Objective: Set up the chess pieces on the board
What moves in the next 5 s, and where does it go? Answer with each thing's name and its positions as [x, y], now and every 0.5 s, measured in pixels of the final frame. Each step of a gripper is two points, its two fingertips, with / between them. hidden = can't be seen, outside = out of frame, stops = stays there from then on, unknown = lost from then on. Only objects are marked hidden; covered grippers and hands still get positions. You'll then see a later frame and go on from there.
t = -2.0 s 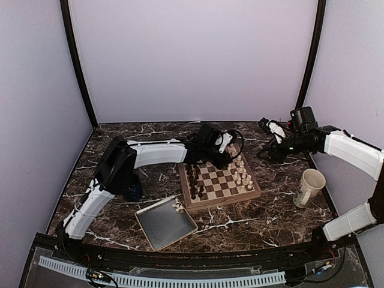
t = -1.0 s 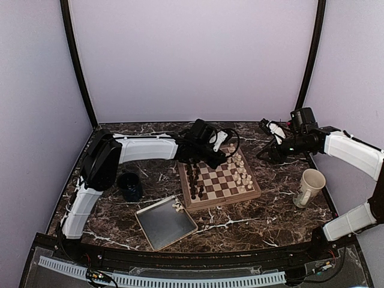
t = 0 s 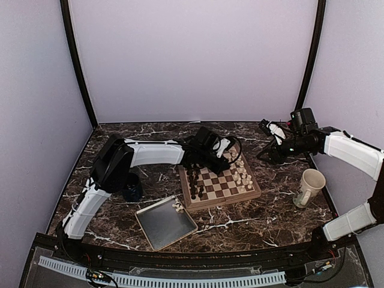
robot's left gripper: [228, 168]/[229, 168] [227, 167]/[228, 167] [228, 164]/[229, 164] [230, 165]/[231, 165] [231, 167]/[232, 167] [232, 168]/[232, 168] [222, 156]/[225, 159] [177, 172]/[183, 179] [169, 201]/[173, 208] [171, 202]/[174, 209] [175, 206]/[176, 209]
robot's right gripper: [258, 157]/[264, 150] [258, 157]/[264, 150] [258, 157]/[264, 150] [258, 157]/[263, 151] [257, 158]/[263, 152] [257, 159]/[263, 153] [257, 159]/[263, 153] [252, 160]/[255, 154] [245, 169]/[246, 162] stops

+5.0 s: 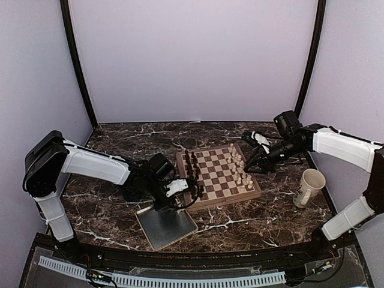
white chess pawn: hidden [179, 205] [185, 194] [191, 181] [193, 173] [193, 171] [180, 167] [174, 170] [172, 175] [179, 181] hidden
robot's left gripper: [175, 206]/[176, 208] [174, 205]/[175, 207] [181, 193]/[182, 193] [188, 183]/[188, 183] [190, 175]/[190, 175] [190, 175]/[190, 175] [177, 172]/[178, 172] [168, 176]/[169, 176] [167, 178]/[168, 178] [175, 184]/[176, 184] [182, 186]/[183, 185]
robot's right gripper: [245, 170]/[247, 164] [241, 173]/[241, 166] [210, 190]/[208, 180] [201, 186]/[201, 175] [195, 185]/[195, 174] [194, 179]/[194, 177] [215, 174]/[215, 171] [230, 178]/[228, 176] [228, 173]/[222, 168] [217, 154]/[213, 142] [198, 184]/[193, 173]

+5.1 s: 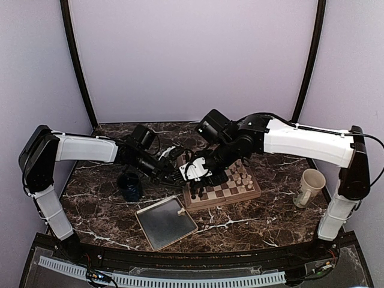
white chess pawn: hidden hidden hidden [208, 148] [209, 148] hidden hidden [220, 148] [224, 149] hidden hidden
robot's left gripper: [183, 185]/[183, 184] [186, 188]/[186, 186] [184, 184]/[186, 183] [198, 153]/[202, 161] [207, 147]/[210, 151] [208, 147]/[211, 151] [209, 147]/[210, 150] [215, 145]/[217, 147] [221, 148]/[223, 149] stops
robot's right gripper: [196, 188]/[191, 177] [191, 191]/[187, 182] [196, 186]/[194, 182] [205, 156]/[205, 153] [207, 157]/[206, 153] [207, 158]/[207, 155] [207, 159]/[207, 155] [228, 154]/[230, 145] [255, 153]/[259, 145] stops

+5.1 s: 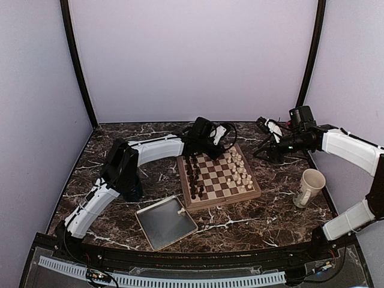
robot's left gripper: [222, 150]/[225, 152] [224, 148]/[226, 150] [225, 147]/[227, 149] [226, 147]/[229, 149] [221, 144]/[228, 148] [206, 128]/[213, 132] [173, 192]/[176, 198] [176, 209]/[179, 215] [180, 211]/[182, 215] [181, 211]/[182, 213] [186, 196]/[186, 197]
robot's right gripper: [254, 155]/[258, 148] [254, 156]/[258, 148] [253, 157]/[257, 150] [253, 158]/[257, 151] [253, 159]/[257, 152] [253, 159]/[257, 152] [252, 162]/[255, 156] [252, 162]/[254, 156] [252, 162]/[254, 157] [247, 161]/[248, 154] [220, 194]/[217, 183]

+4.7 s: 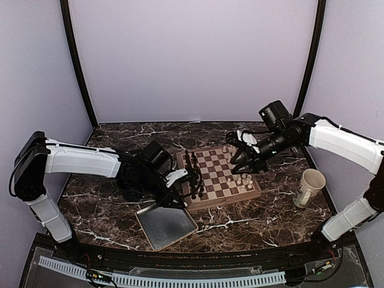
white chess pawn: [185, 205] hidden hidden hidden [209, 166] [210, 161] [213, 156] [217, 155] [220, 151] [226, 146] hidden
robot's left gripper: [182, 205]/[183, 207] [192, 192]/[192, 192] [193, 192]/[193, 192] [194, 194]/[194, 194] [189, 186]/[190, 187] [198, 156]/[200, 164] [208, 149]/[210, 157] [213, 155]/[213, 158] [217, 149]/[218, 152] [224, 142]/[226, 144] [224, 156]/[225, 157]
robot's right gripper: [233, 173]/[232, 163] [208, 203]/[205, 190] [198, 197]/[195, 183] [196, 196]/[195, 190] [202, 189]/[201, 185] [212, 165]/[212, 162] [211, 165]/[211, 162] [212, 164]/[212, 161] [218, 164]/[218, 156] [260, 156]/[264, 150] [263, 152]/[267, 146]

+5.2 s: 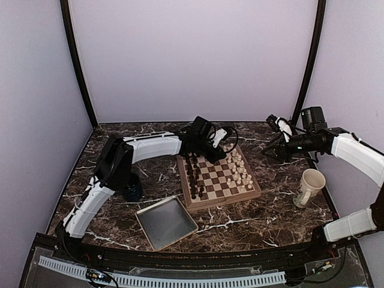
white chess pawn: [229, 181] [229, 181] [229, 181] [229, 181] [229, 181] [229, 181] hidden hidden [230, 165] stops
robot's left gripper: [224, 156]/[225, 157] [225, 154]/[227, 155] [224, 153]/[227, 156] [218, 148]/[223, 152] [192, 136]/[199, 144] [176, 130]/[189, 139] [175, 128]/[188, 137] [176, 129]/[189, 137] [177, 129]/[189, 138] stops
robot's right gripper: [262, 152]/[267, 146] [262, 153]/[266, 147] [261, 154]/[266, 147] [262, 154]/[266, 148] [243, 163]/[245, 156] [229, 184]/[230, 177] [229, 184]/[230, 179] [225, 174]/[226, 172] [228, 165]/[229, 163] [231, 165]/[232, 162] [231, 165]/[234, 161]

